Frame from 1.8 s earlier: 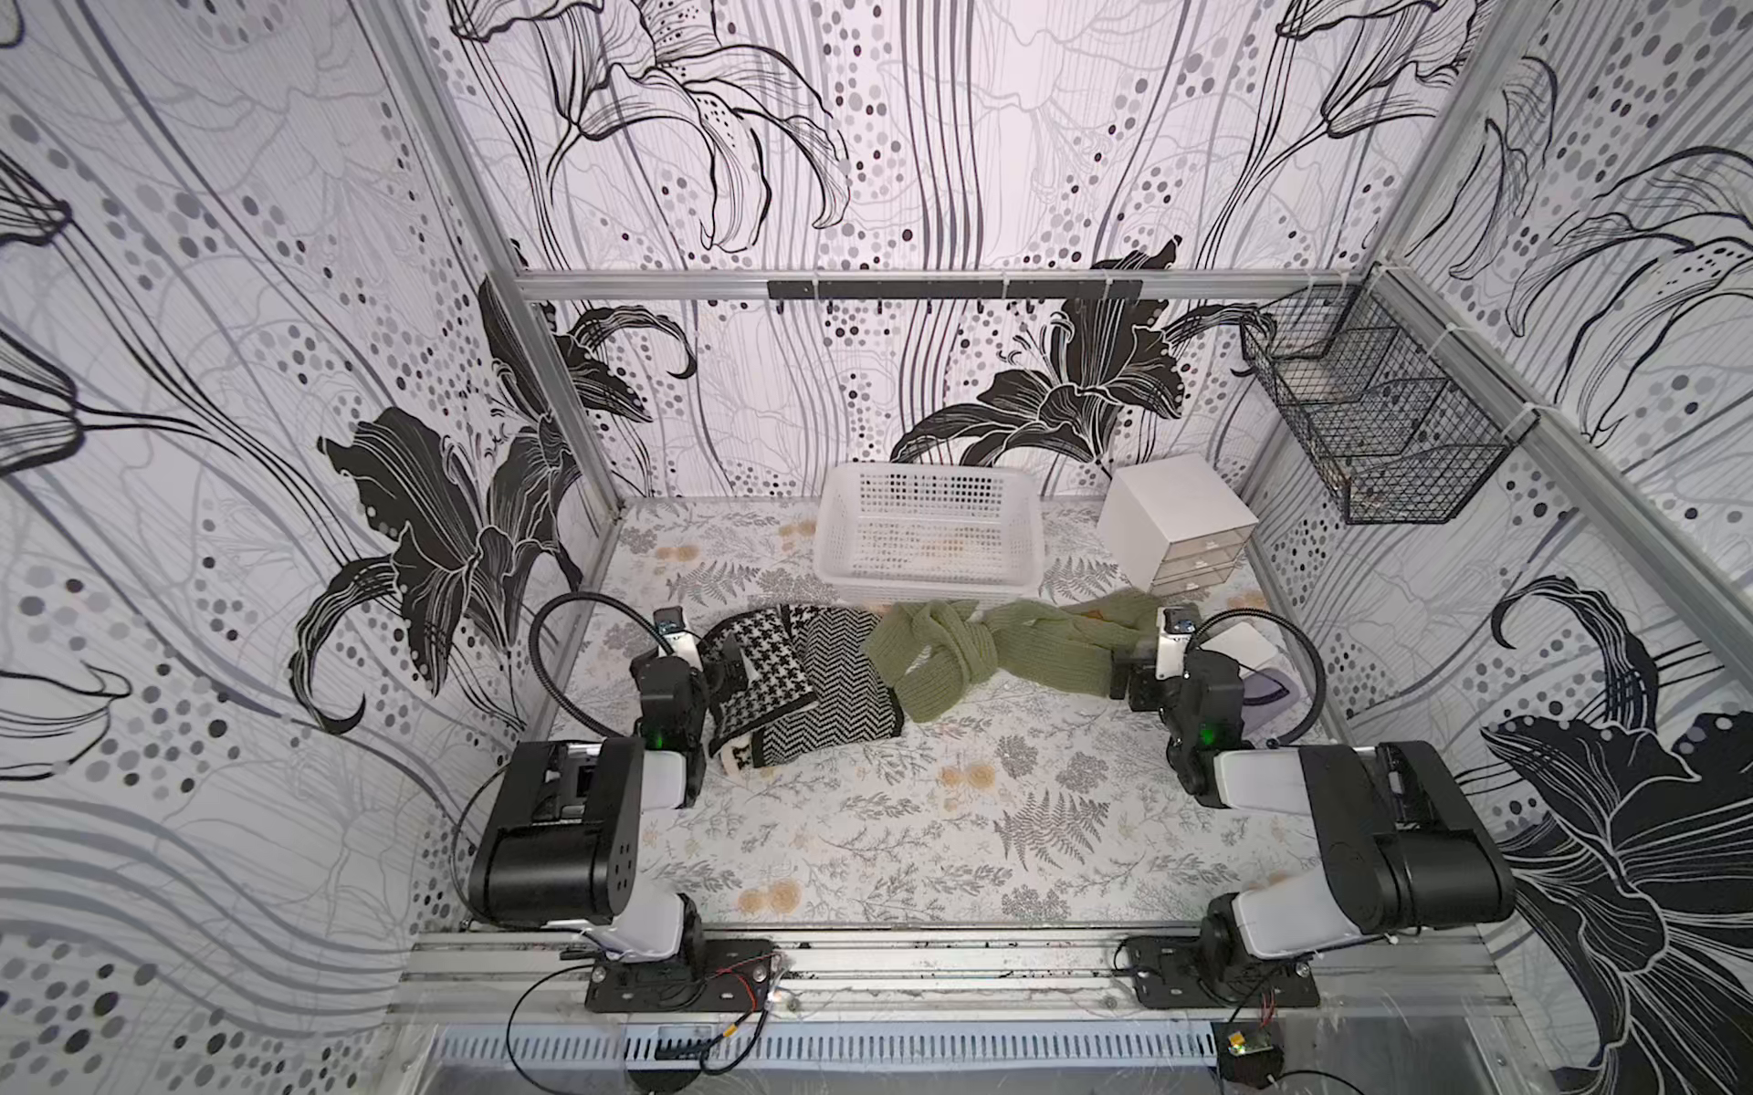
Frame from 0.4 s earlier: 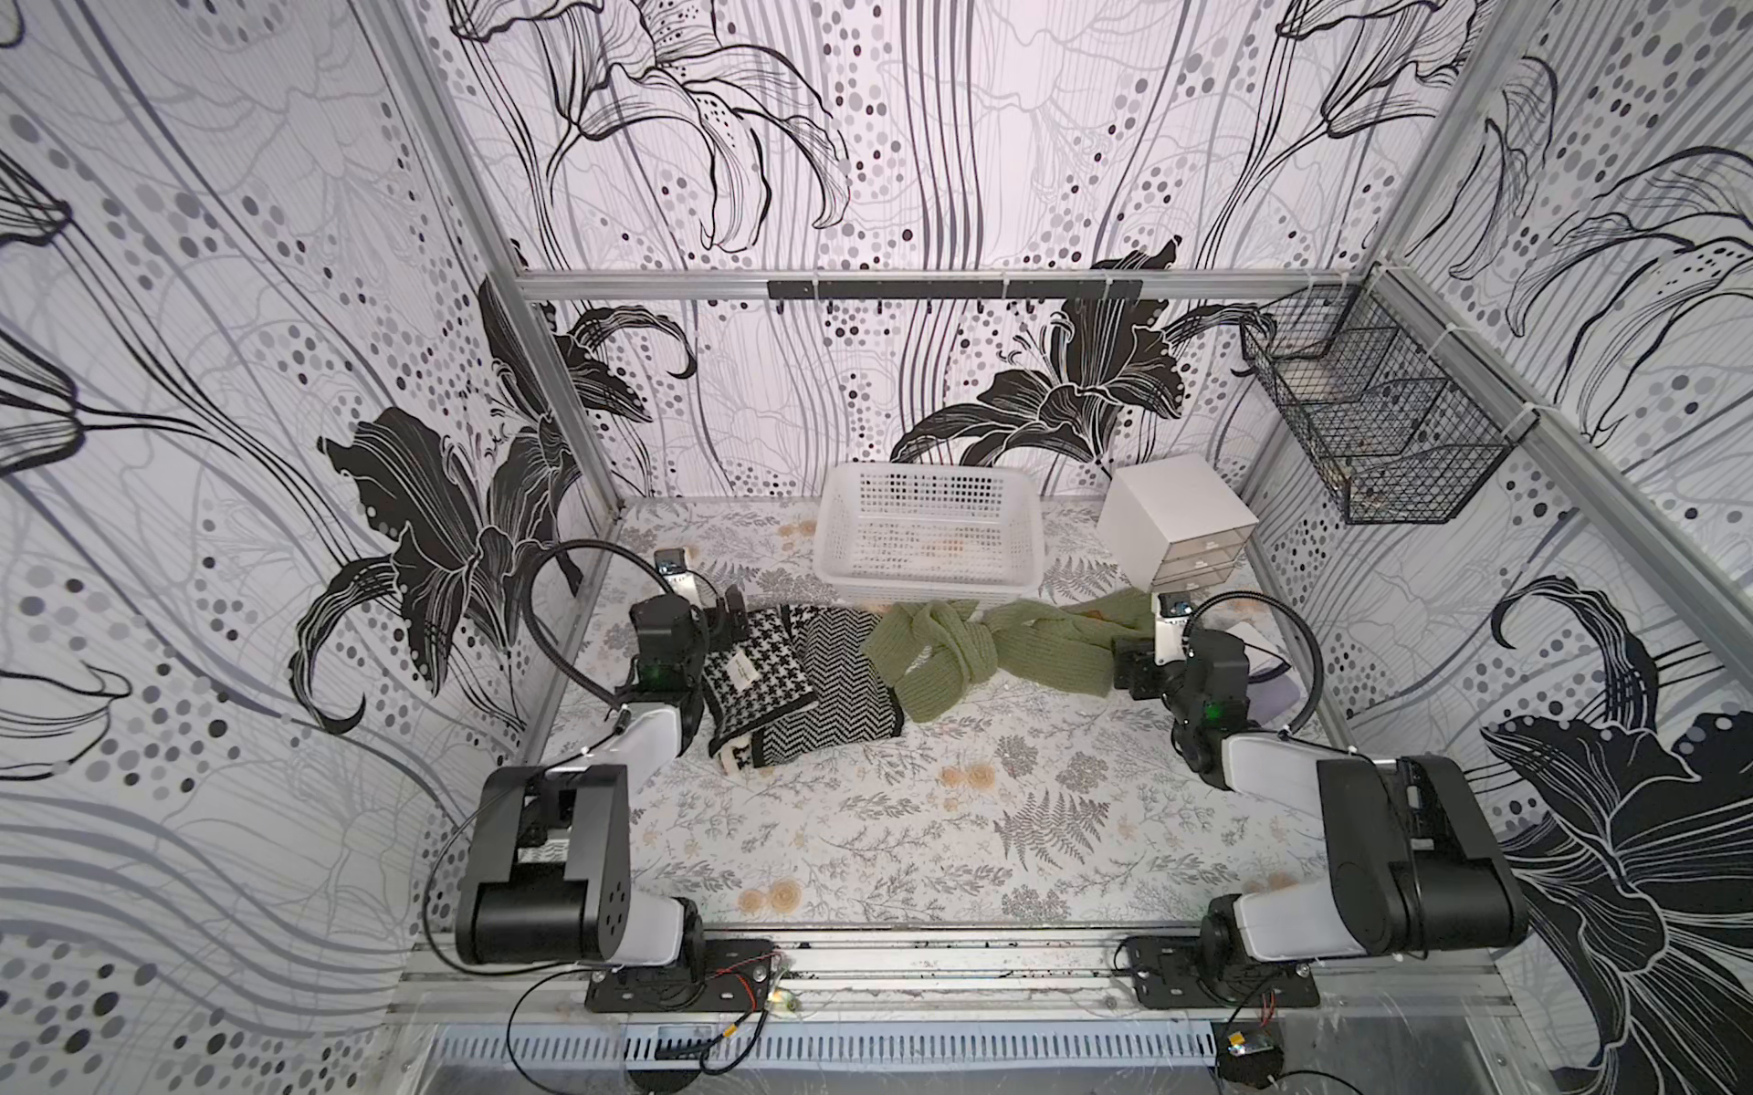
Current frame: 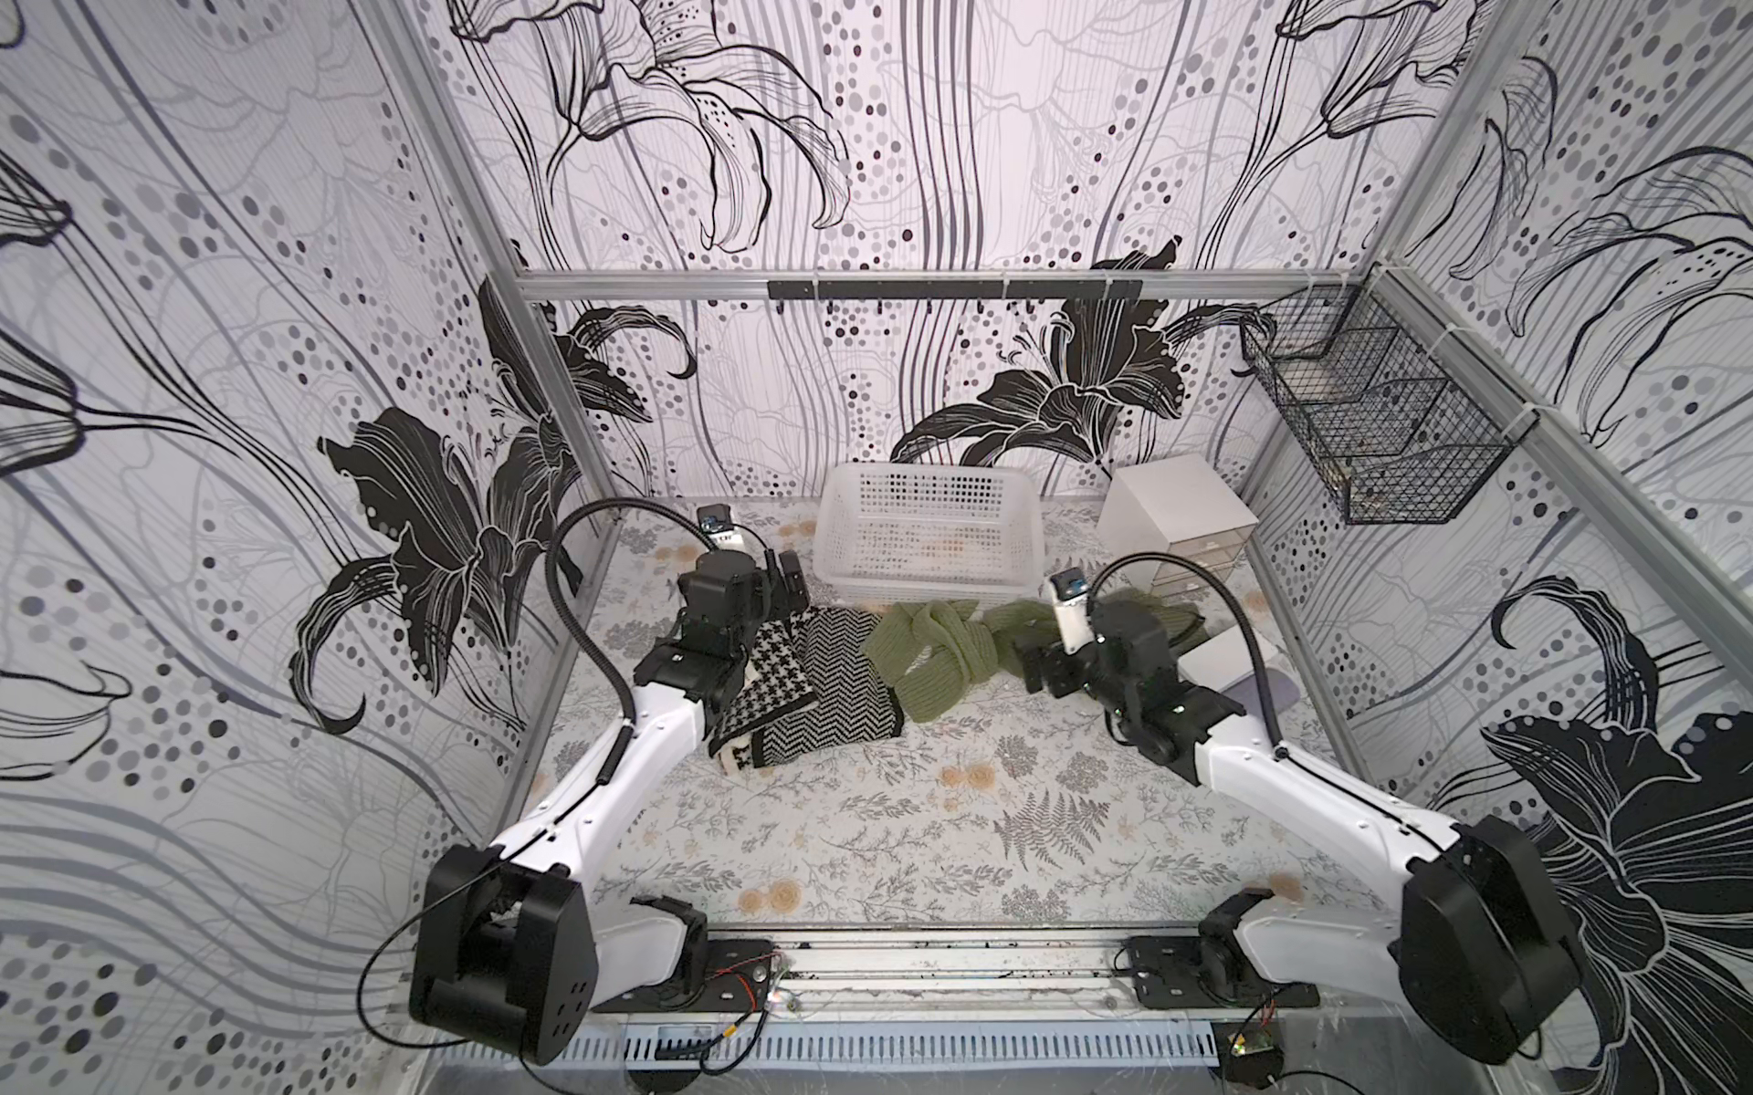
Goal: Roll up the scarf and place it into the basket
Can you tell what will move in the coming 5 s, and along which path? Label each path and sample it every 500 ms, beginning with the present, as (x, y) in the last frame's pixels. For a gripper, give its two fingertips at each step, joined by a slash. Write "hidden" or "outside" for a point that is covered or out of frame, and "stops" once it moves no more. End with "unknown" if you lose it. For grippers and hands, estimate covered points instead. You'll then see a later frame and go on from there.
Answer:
long green knit scarf: (931, 654) (931, 654) (923, 651) (918, 649) (918, 649) (918, 649) (918, 649) (931, 685) (949, 720) (984, 750) (1003, 766)
robot's left gripper: (722, 569)/(792, 555) (779, 715)/(841, 687) (740, 696)/(794, 657) (706, 633)/(767, 594) (698, 638)/(760, 600) (684, 640)/(747, 601) (685, 640)/(748, 601) (665, 643)/(727, 599) (713, 644)/(772, 608) (807, 628)/(862, 606) (827, 627)/(853, 616)
robot's right gripper: (1016, 641)/(1079, 615) (946, 700)/(1003, 671) (927, 698)/(977, 679) (922, 702)/(965, 687) (886, 709)/(932, 685) (890, 712)/(933, 689) (921, 708)/(923, 708) (803, 641)/(804, 640) (1119, 657)/(1121, 656) (1212, 662)/(1213, 662) (1210, 654)/(1211, 654)

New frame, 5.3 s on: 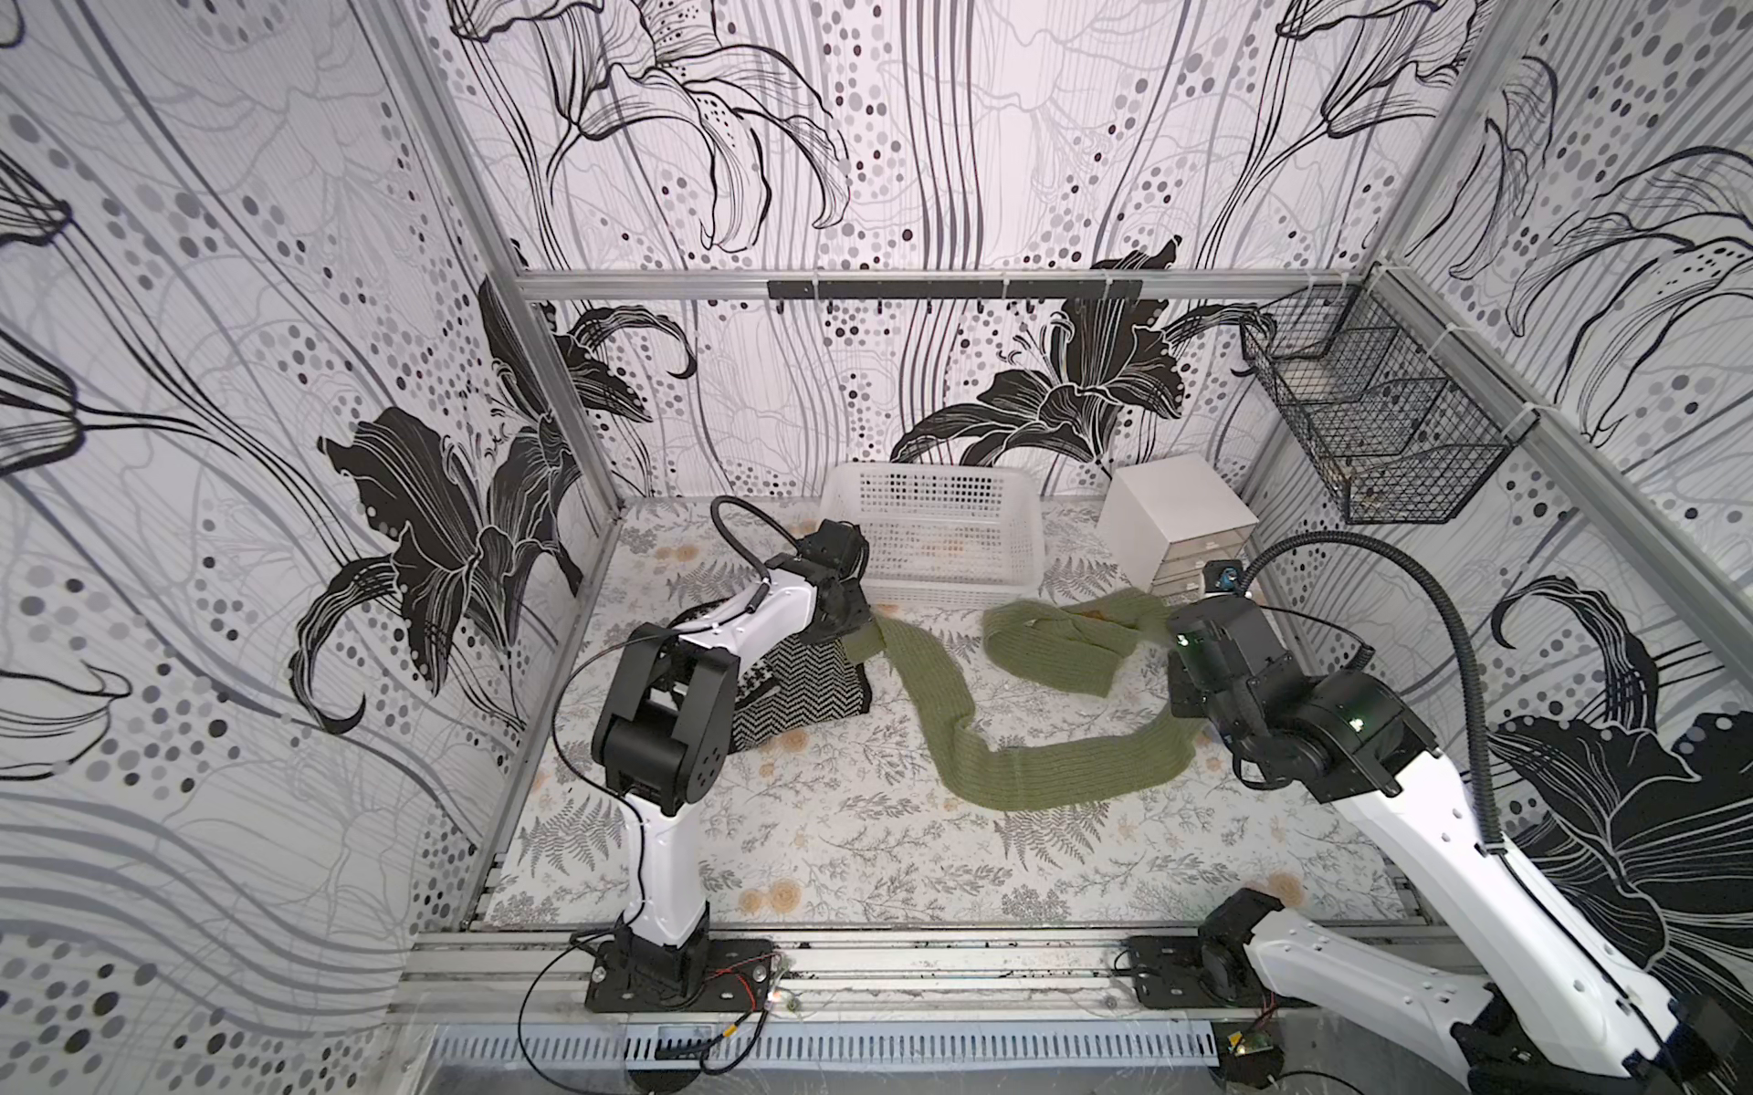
long green knit scarf: (1003, 766) (1003, 766) (1003, 765) (1003, 764) (1003, 747) (994, 741) (967, 743) (933, 744) (912, 752) (897, 766) (891, 772)
robot's left gripper: (833, 622)/(842, 619) (805, 601)/(806, 601) (814, 628)/(849, 619) (837, 622)/(854, 618) (787, 593)/(788, 592) (745, 671)/(748, 671) (716, 654)/(798, 656) (778, 697)/(847, 682) (633, 631)/(693, 580) (737, 665)/(800, 634) (796, 703)/(862, 680)
robot's right gripper: (1206, 656)/(1207, 656) (1184, 633)/(1186, 633) (1171, 634)/(1172, 633) (1166, 641)/(1167, 640) (1153, 648)/(1154, 648) (1192, 670)/(1193, 670) (1321, 635)/(1323, 635) (1130, 708)/(1131, 708) (903, 724)/(905, 724) (946, 715)/(1010, 701) (997, 804)/(1063, 803)

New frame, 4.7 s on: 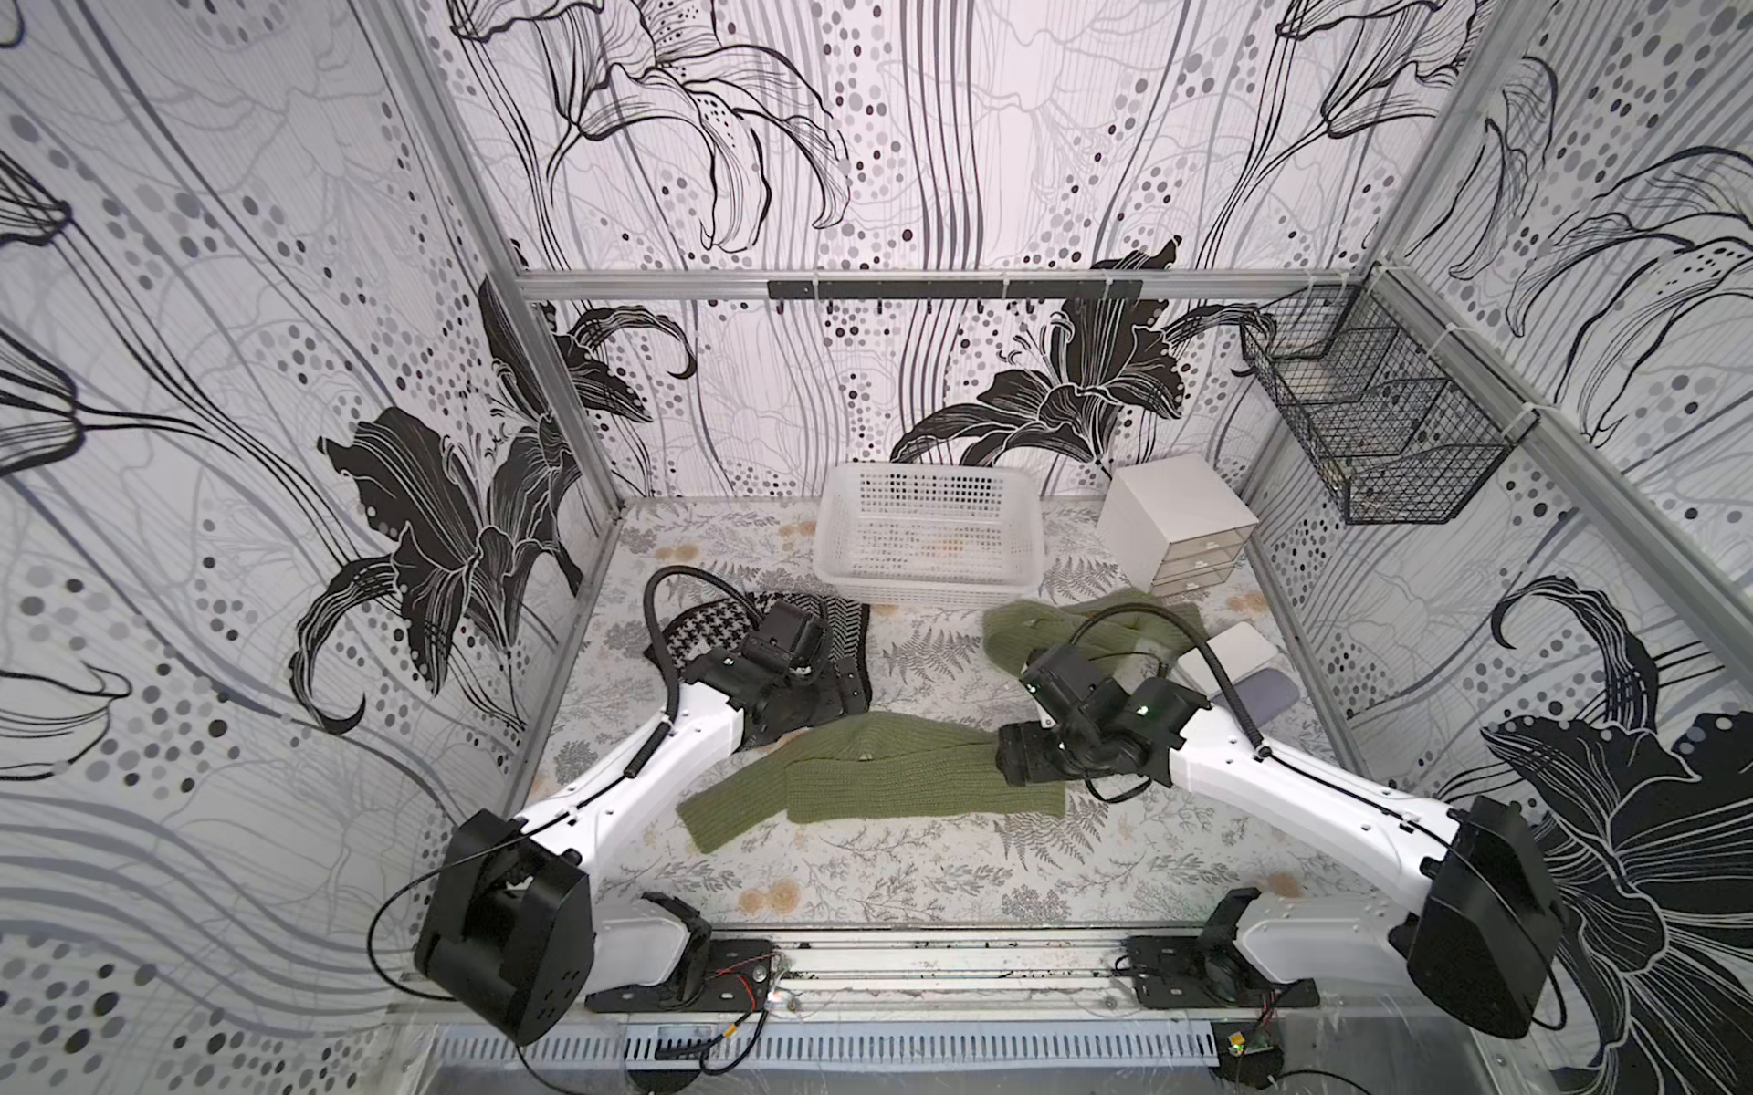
long green knit scarf: (890, 772) (892, 772) (893, 772) (895, 772) (896, 774) (909, 779) (954, 792) (1000, 805) (1000, 807) (960, 821) (926, 823)
robot's left gripper: (793, 715)/(858, 693) (801, 674)/(867, 653) (809, 685)/(876, 667) (807, 684)/(873, 668) (832, 700)/(899, 693) (826, 697)/(893, 689) (819, 693)/(885, 684) (810, 696)/(874, 682) (687, 664)/(744, 623) (675, 671)/(731, 627) (667, 675)/(721, 629)
robot's right gripper: (999, 763)/(1057, 756) (1035, 815)/(1104, 813) (1119, 801)/(1155, 804) (1068, 778)/(1068, 778) (1149, 767)/(1171, 769) (1048, 780)/(1077, 783) (1157, 806)/(1159, 806) (1015, 796)/(1056, 785) (937, 854)/(947, 848) (887, 819)/(888, 819) (792, 777)/(792, 777)

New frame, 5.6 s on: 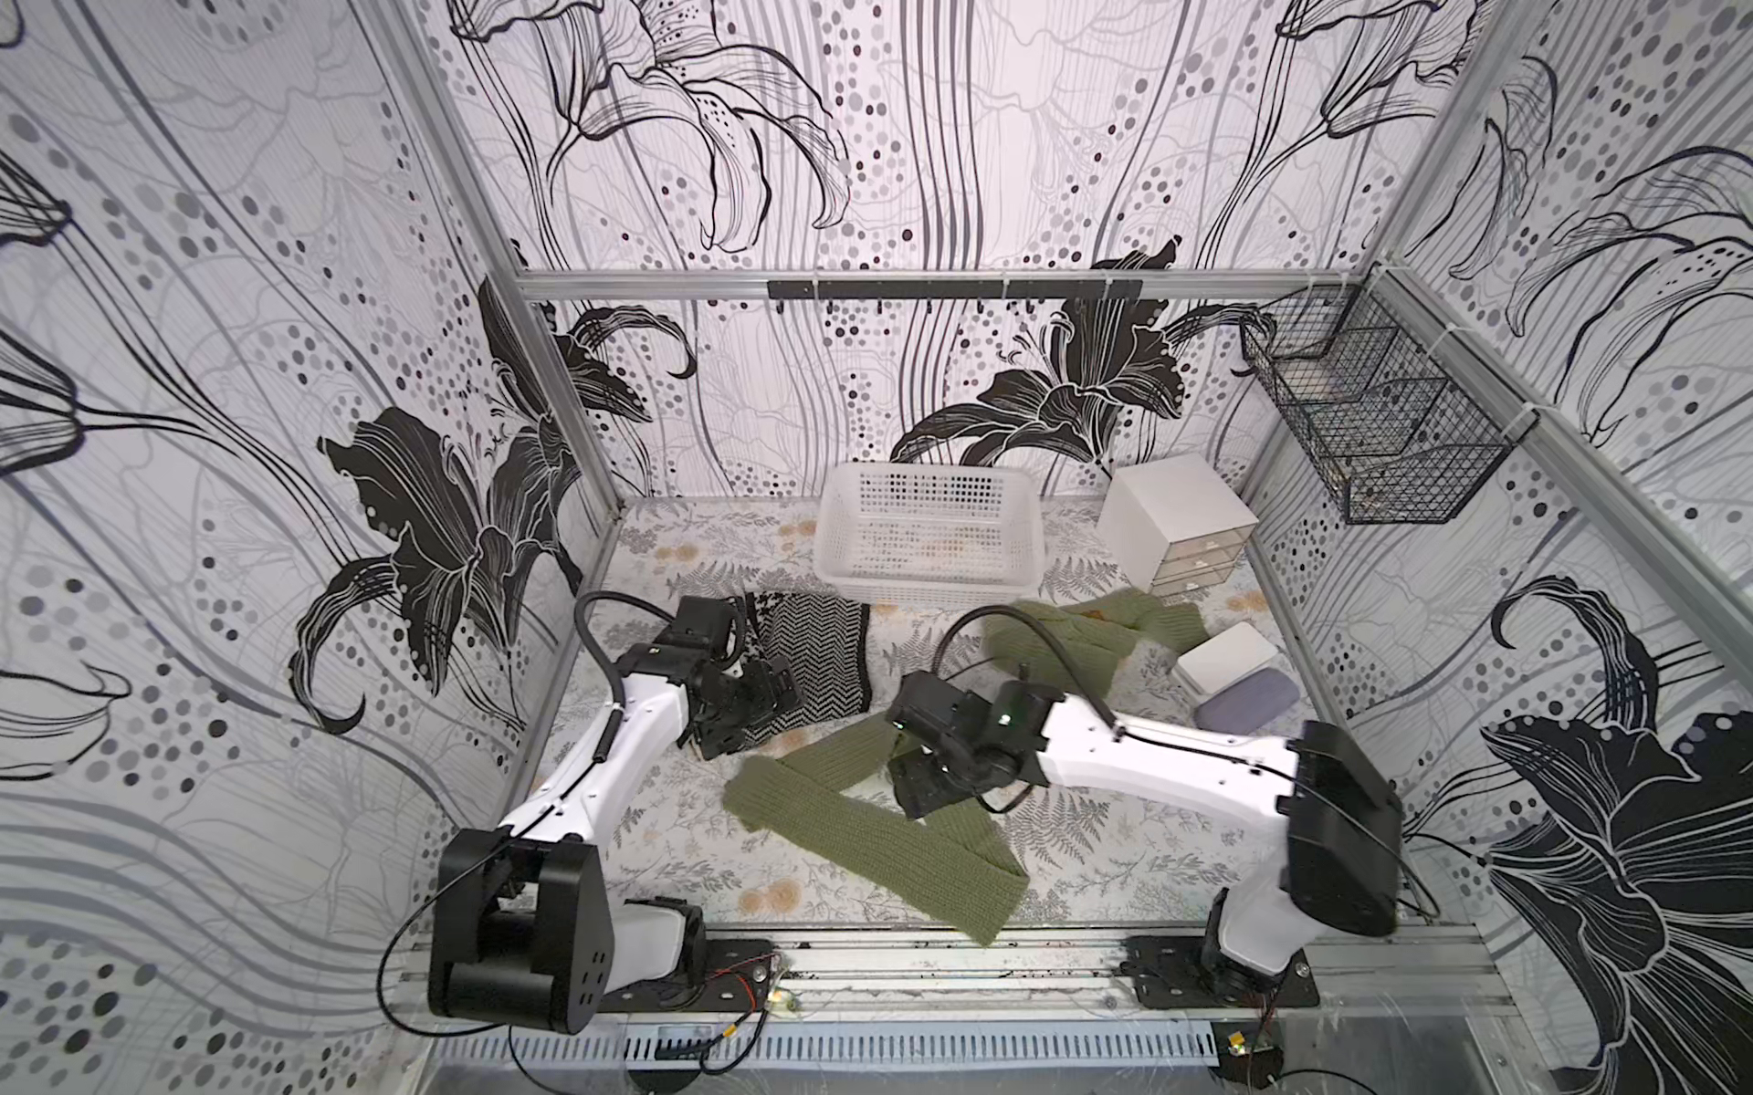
long green knit scarf: (890, 821) (890, 821) (889, 820) (887, 819) (888, 818) (892, 816) (886, 818) (882, 819) (882, 803) (891, 768) (909, 721)
robot's left gripper: (746, 734)/(805, 699) (736, 775)/(781, 750) (745, 790)/(751, 787) (745, 769)/(747, 769) (759, 755)/(760, 754) (759, 734)/(766, 731) (747, 743)/(764, 736) (734, 743)/(763, 730) (741, 717)/(742, 717) (854, 633)/(855, 632) (910, 575)/(910, 574)
robot's right gripper: (899, 796)/(951, 775) (969, 822)/(1017, 809) (1003, 842)/(1048, 833) (1000, 842)/(1045, 833) (989, 843)/(1034, 831) (958, 831)/(1001, 813) (902, 776)/(941, 761) (916, 763)/(956, 750) (924, 764)/(962, 747) (976, 763)/(1021, 744) (992, 852)/(1030, 840)

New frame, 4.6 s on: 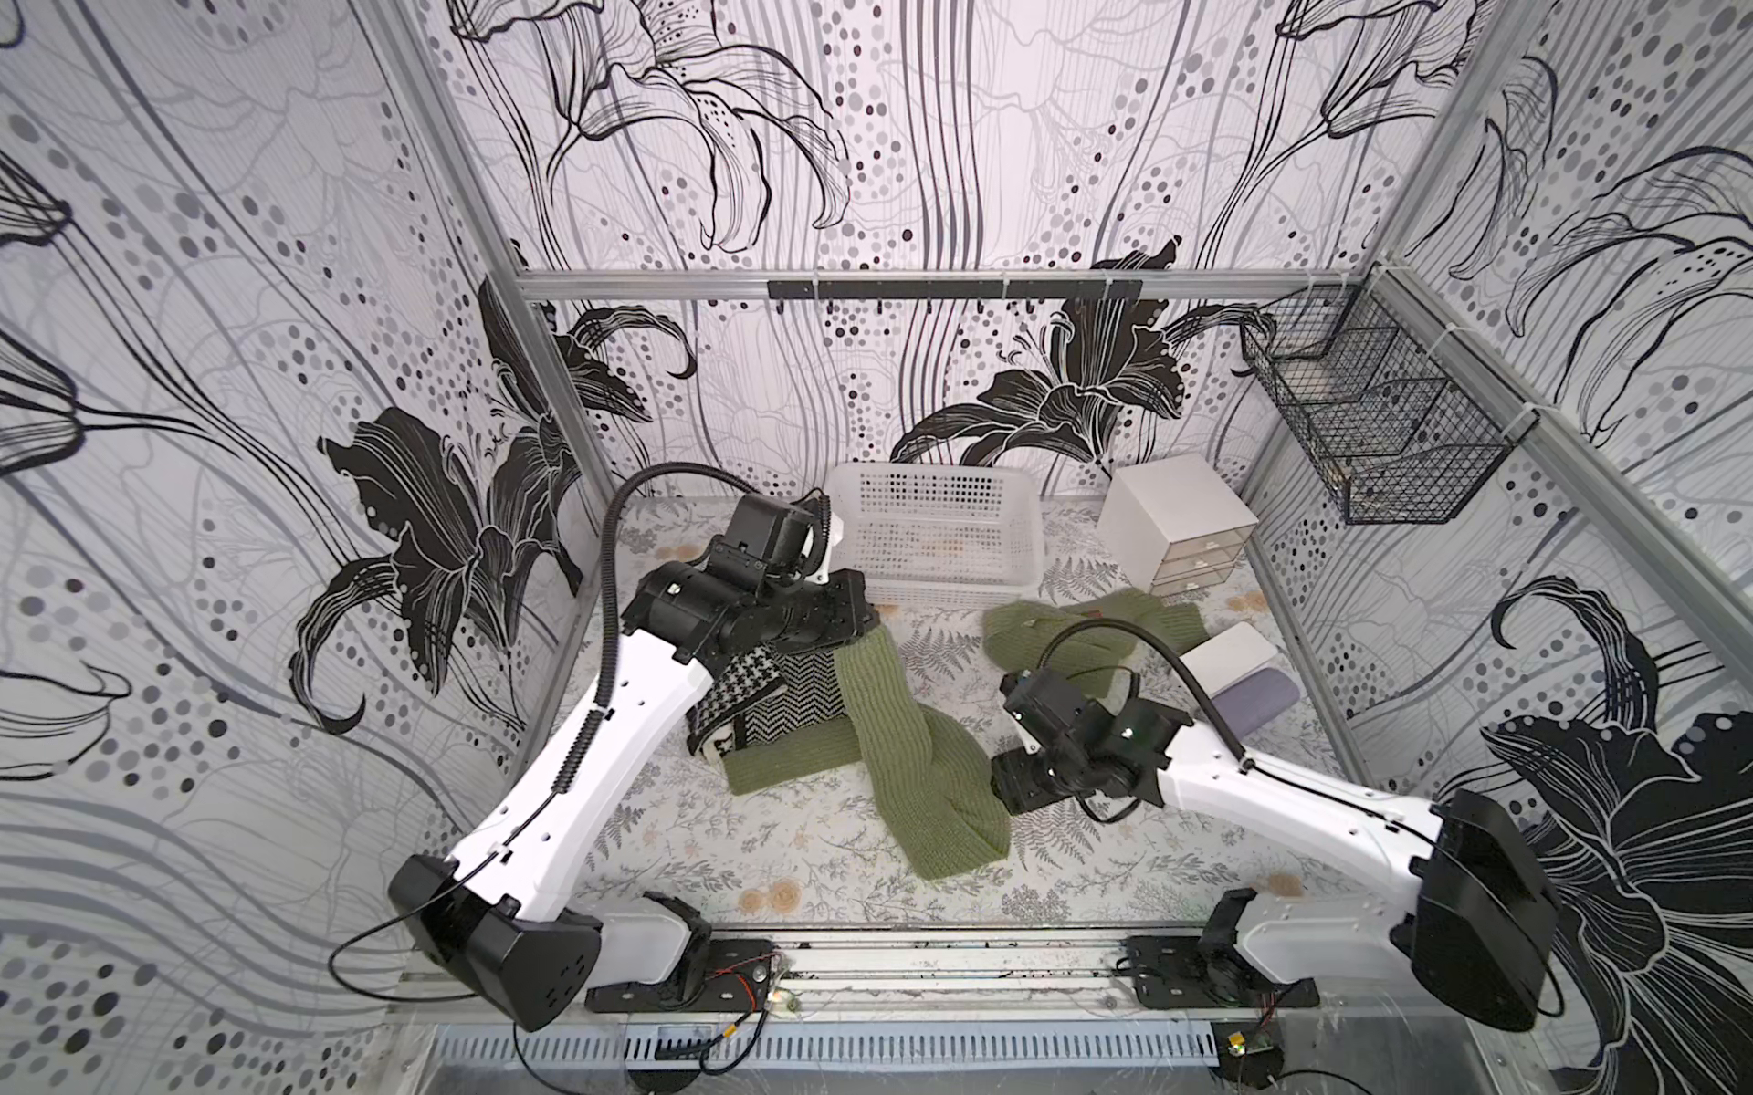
long green knit scarf: (896, 756) (913, 708) (926, 656) (890, 648) (842, 669) (815, 651) (805, 645) (826, 640) (921, 709) (972, 777) (974, 797)
robot's left gripper: (878, 621)/(878, 620) (917, 539)/(918, 539) (902, 452)/(903, 451) (821, 414)/(822, 413) (742, 462)/(743, 462) (683, 472)/(683, 471) (670, 469)/(670, 468) (676, 470)/(676, 469) (785, 631)/(785, 630) (832, 692)/(833, 691) (840, 758)/(840, 758)
robot's right gripper: (994, 789)/(1037, 773) (999, 852)/(1036, 842) (990, 827)/(1028, 819) (973, 792)/(1004, 783) (925, 719)/(960, 708) (888, 708)/(925, 693) (868, 717)/(904, 699) (956, 696)/(956, 696) (1134, 769)/(1135, 769) (1185, 794)/(1187, 794) (1188, 786)/(1231, 802)

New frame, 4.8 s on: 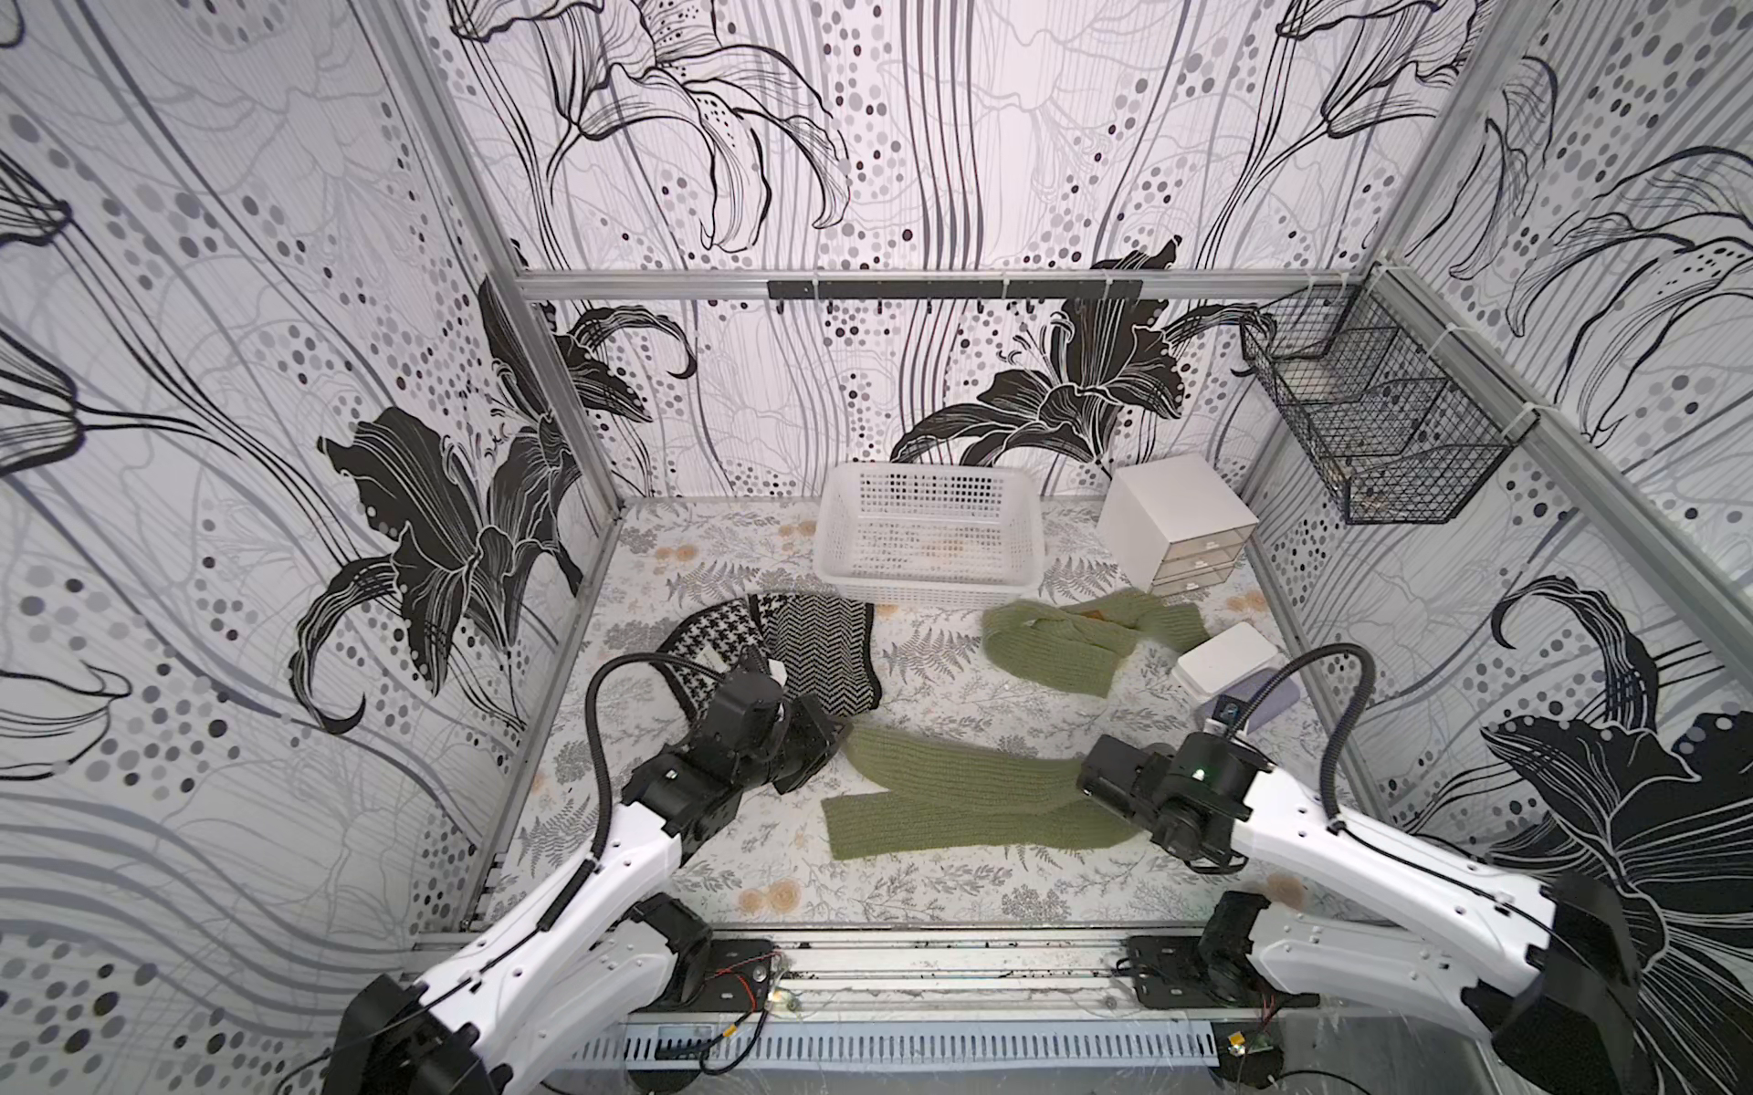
long green knit scarf: (972, 794) (977, 802) (981, 810) (981, 810) (968, 799) (908, 759) (886, 754) stops
robot's left gripper: (851, 729)/(852, 728) (828, 830)/(829, 829) (793, 803)/(834, 756) (912, 790)/(959, 764) (927, 804)/(972, 778) (843, 744)/(884, 712) (795, 759)/(841, 729) (798, 749)/(846, 719) stops
robot's right gripper: (1191, 784)/(1233, 802) (1157, 807)/(1200, 816) (1161, 797)/(1196, 810) (1132, 777)/(1166, 788) (1097, 788)/(1128, 795) (1015, 740)/(1042, 741) (1077, 760)/(1110, 760) (1072, 760)/(1100, 760) (1033, 764)/(1057, 760) (1066, 764)/(1066, 764) (1066, 776)/(1087, 772)

